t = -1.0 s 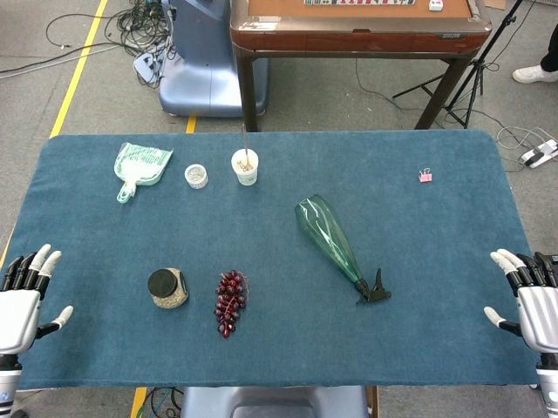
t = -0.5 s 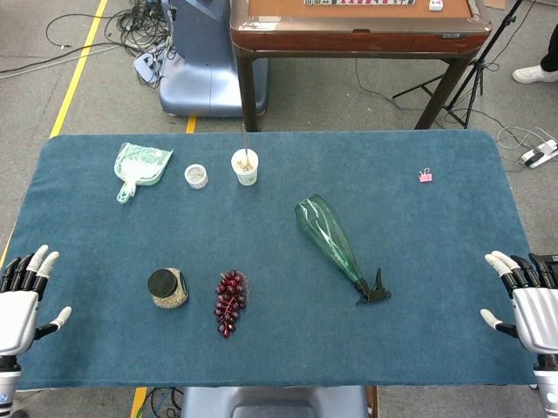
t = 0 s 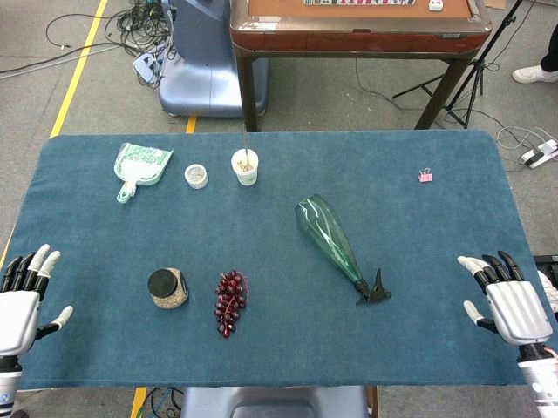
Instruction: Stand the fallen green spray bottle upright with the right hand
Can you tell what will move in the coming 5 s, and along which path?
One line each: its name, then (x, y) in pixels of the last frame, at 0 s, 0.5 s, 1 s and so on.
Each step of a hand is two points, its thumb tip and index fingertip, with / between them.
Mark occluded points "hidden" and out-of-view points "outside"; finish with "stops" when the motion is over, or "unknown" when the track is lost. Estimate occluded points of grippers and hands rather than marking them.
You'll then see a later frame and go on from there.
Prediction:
green spray bottle: (336, 244) (336, 244) (336, 244) (318, 249) (318, 250) (317, 250) (318, 250) (320, 248) (310, 246) (319, 240) (330, 233)
left robot hand: (71, 307)/(59, 253) (71, 309)/(59, 253) (67, 312)/(56, 256) (64, 313)/(52, 257) (57, 316)/(44, 259) (52, 318)/(37, 262) (49, 320)/(33, 264) (48, 320)/(31, 265) (50, 320)/(33, 263) stops
right robot hand: (466, 302)/(459, 258) (425, 297)/(409, 259) (380, 289)/(362, 255) (346, 302)/(323, 272) (329, 297)/(298, 265) (317, 282)/(283, 255) (306, 280)/(282, 261) (304, 276)/(284, 258) (303, 268)/(283, 243) (311, 253)/(305, 224) (334, 242)/(324, 214)

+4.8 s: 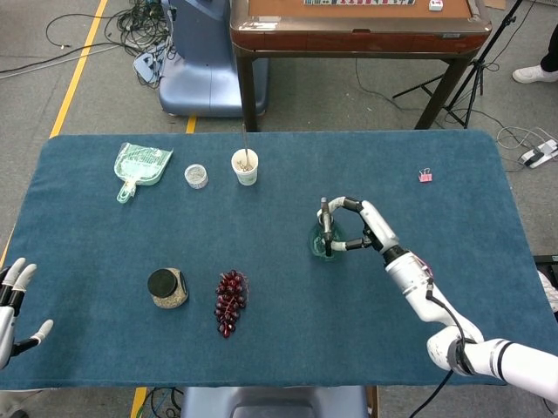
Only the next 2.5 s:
green spray bottle: (327, 235) (334, 231) stops
left robot hand: (51, 321)/(36, 266) (51, 322)/(34, 266) (52, 322)/(37, 266) (58, 318)/(44, 262) (64, 315)/(52, 258) (71, 313)/(62, 257)
right robot hand: (332, 246)/(319, 215) (337, 236)/(331, 212) (338, 241)/(337, 187) (371, 251)/(368, 193) (410, 266)/(409, 204) (462, 293)/(473, 230)

